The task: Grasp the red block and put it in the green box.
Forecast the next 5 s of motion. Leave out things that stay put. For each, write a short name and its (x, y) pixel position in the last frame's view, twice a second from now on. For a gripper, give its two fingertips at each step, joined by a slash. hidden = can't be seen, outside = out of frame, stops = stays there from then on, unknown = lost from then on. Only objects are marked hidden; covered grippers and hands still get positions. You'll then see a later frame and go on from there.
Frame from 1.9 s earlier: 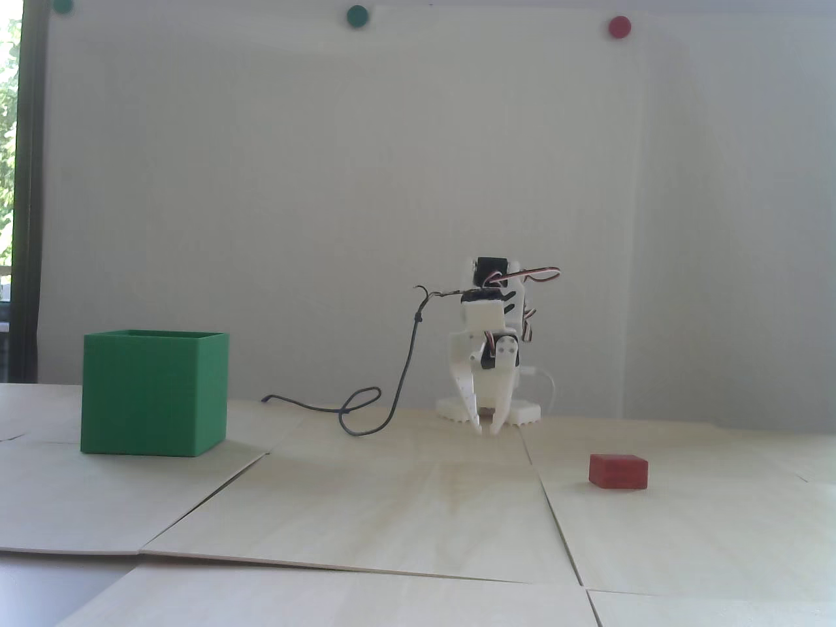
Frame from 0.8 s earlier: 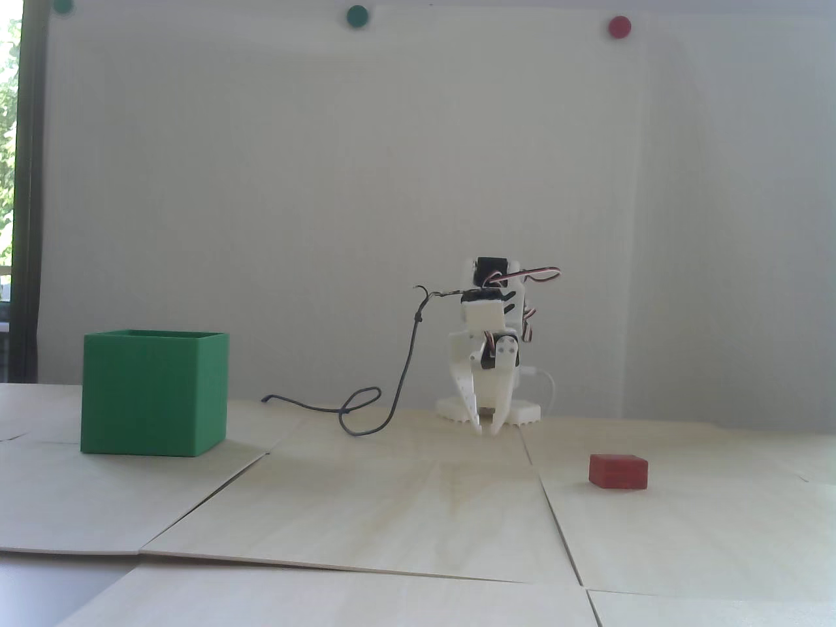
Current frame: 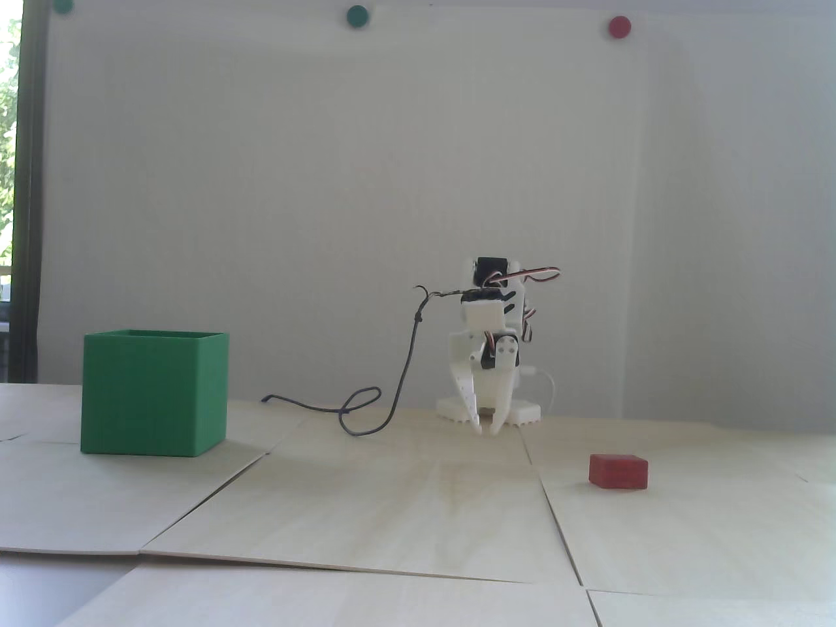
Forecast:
gripper: (469, 427)/(469, 427) (475, 423)/(475, 423) (519, 319)/(519, 319) (587, 336)/(587, 336) (662, 364)/(662, 364) (589, 424)/(589, 424) (598, 422)/(598, 422) (614, 412)/(614, 412) (603, 448)/(648, 445) (580, 447)/(629, 444) (592, 487)/(642, 485)

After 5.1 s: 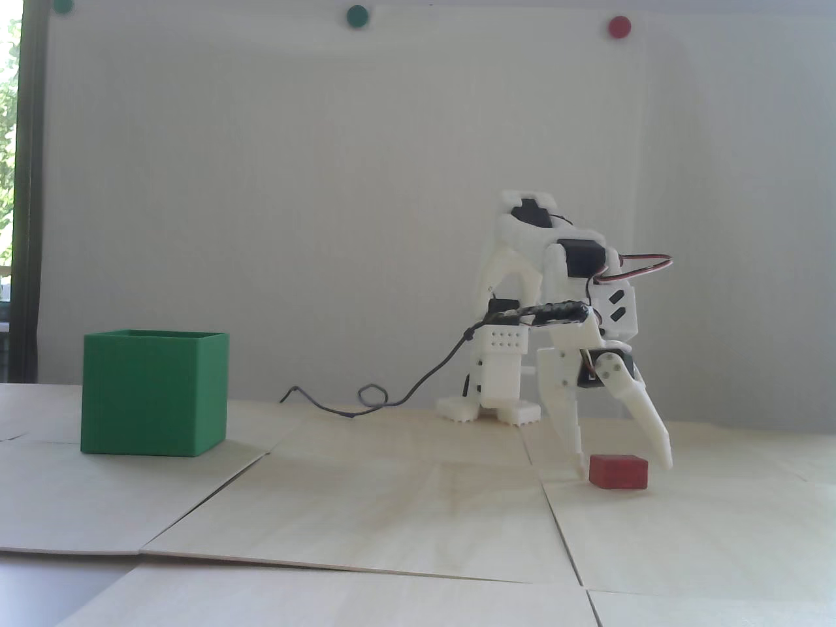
red block: (618, 472) (600, 445) (581, 419) (563, 393) (300, 203) (140, 178) (149, 176) (156, 201) hidden hidden hidden
gripper: (588, 487)/(639, 485) (572, 486)/(595, 486) (572, 486)/(587, 485) (560, 410)/(573, 408) (306, 187)/(311, 178) (116, 187)/(115, 178) (143, 181)/(144, 171) (167, 174)/(170, 161) (183, 184)/(187, 170) (365, 176)/(365, 176) (485, 321)/(485, 321)

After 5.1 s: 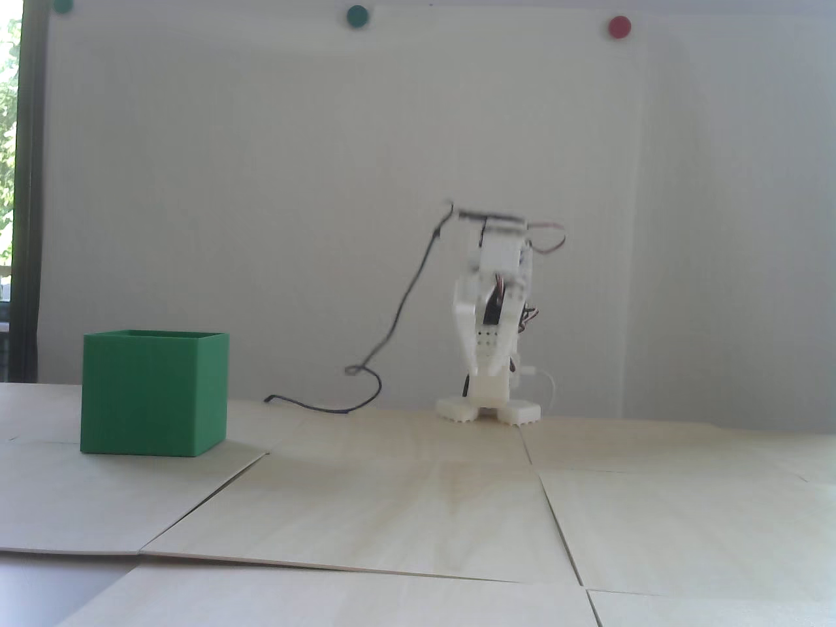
gripper: (482, 360)/(482, 360) (478, 426)/(478, 426) stops

